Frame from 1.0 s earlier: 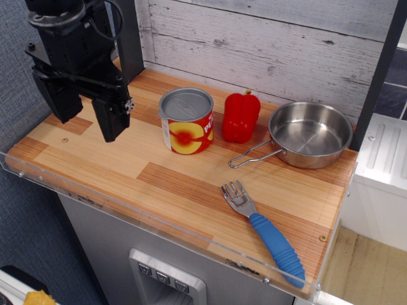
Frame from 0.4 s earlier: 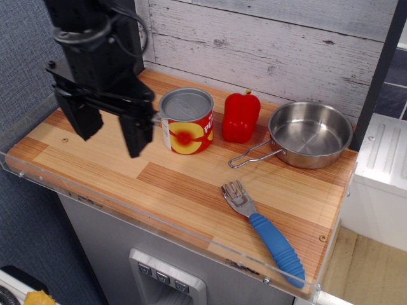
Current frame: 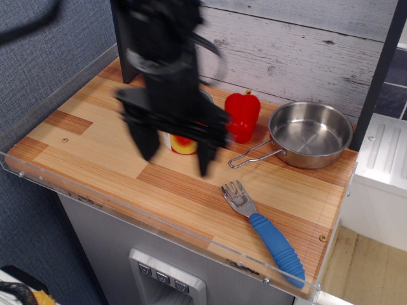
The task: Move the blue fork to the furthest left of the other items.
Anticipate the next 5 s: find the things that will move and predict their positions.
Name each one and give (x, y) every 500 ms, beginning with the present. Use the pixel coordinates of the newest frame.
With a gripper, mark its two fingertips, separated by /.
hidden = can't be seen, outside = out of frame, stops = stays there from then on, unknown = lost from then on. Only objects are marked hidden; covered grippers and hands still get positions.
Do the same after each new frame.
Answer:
blue-handled fork: (265, 234) (265, 234) (265, 234) (265, 234) (261, 236) (247, 226) (220, 212) (156, 176) (104, 143) (96, 129) (87, 118)
black robot gripper: (148, 160)/(203, 176) (211, 212)/(270, 213) (240, 240)/(295, 227) (247, 250)/(297, 237) (249, 248)/(280, 238) (238, 240)/(265, 229) (212, 229)/(238, 215) (145, 192)/(174, 181) (89, 153)/(118, 150) (83, 138)/(109, 139) (75, 125)/(96, 130)

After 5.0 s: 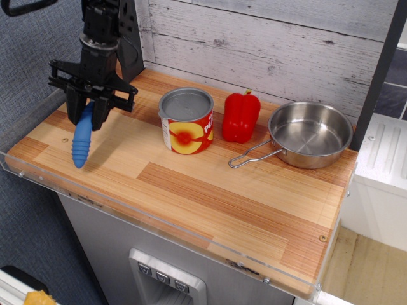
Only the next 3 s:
blue-handled fork: (87, 118) (91, 124) (97, 128) (94, 135) stops
black robot gripper: (75, 125)/(96, 130) (81, 129)/(99, 136) (85, 135)/(100, 141) (65, 133)/(99, 143) (51, 114)/(92, 122) (31, 130)/(81, 137) (11, 146)/(71, 152)

